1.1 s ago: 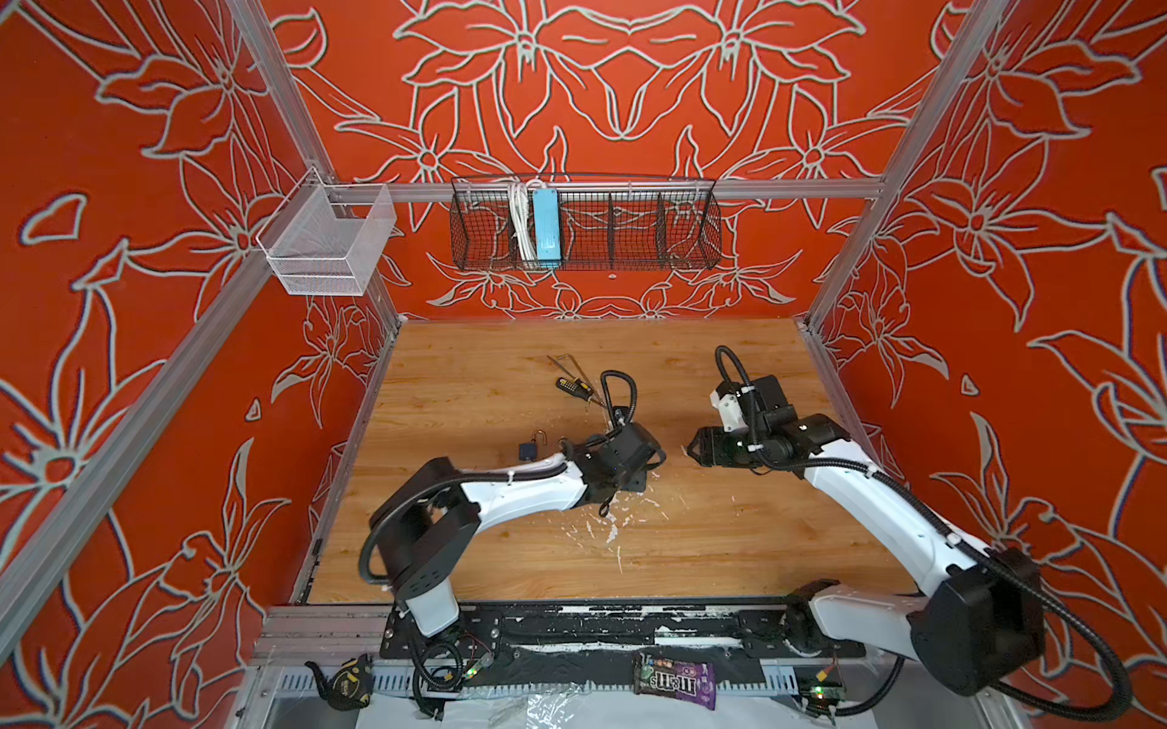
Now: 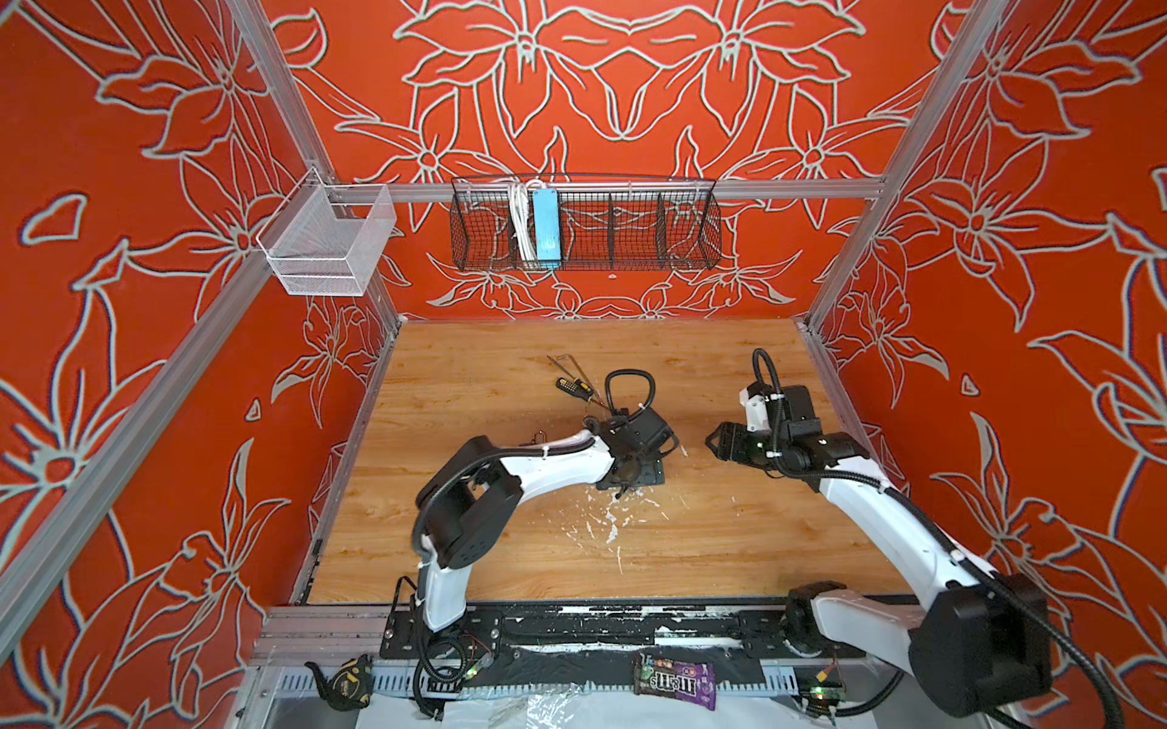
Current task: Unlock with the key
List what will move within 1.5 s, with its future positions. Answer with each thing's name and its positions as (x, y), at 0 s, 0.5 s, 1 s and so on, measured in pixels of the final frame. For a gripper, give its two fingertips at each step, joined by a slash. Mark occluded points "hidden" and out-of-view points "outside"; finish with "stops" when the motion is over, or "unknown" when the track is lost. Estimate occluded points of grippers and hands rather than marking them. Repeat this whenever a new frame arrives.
robot's left gripper: (614, 475)/(653, 470) (438, 434)/(482, 416) (441, 451)/(483, 443) (441, 439)/(483, 431)
robot's right gripper: (708, 440)/(735, 447) (759, 429)/(805, 439) (734, 424)/(776, 424) (733, 425)/(775, 424)

